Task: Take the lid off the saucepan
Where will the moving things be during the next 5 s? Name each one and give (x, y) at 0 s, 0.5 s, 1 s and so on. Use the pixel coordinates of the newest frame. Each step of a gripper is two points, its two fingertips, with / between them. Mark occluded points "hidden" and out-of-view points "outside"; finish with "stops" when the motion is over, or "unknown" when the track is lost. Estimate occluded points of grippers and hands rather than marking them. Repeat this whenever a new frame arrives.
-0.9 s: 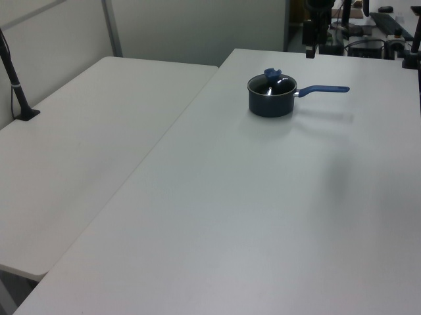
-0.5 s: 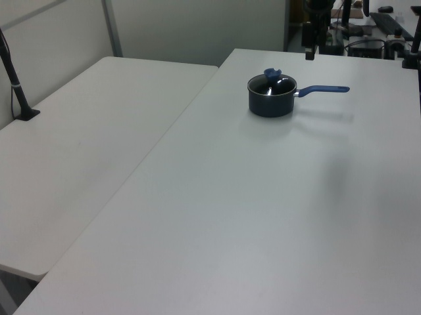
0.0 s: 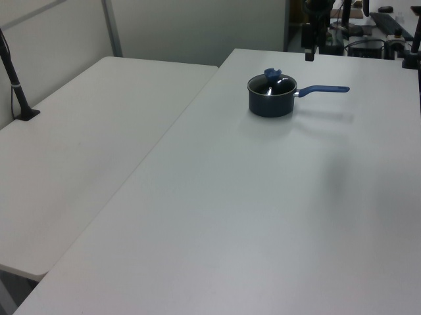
glass lid with blue knob: (272, 83) (272, 83) (272, 83) (272, 83) (272, 83) (272, 83) (271, 80) (268, 79) (276, 112) (282, 143) (282, 151)
gripper: (321, 47)/(310, 61) (308, 53)/(298, 66) (301, 51)/(288, 63) (287, 61)/(273, 72) (281, 67)/(267, 78) (280, 71)/(268, 81) (278, 73)/(269, 80) (272, 66)/(263, 73) (278, 101)/(272, 110) (285, 138)/(282, 149) (289, 134)/(283, 150)

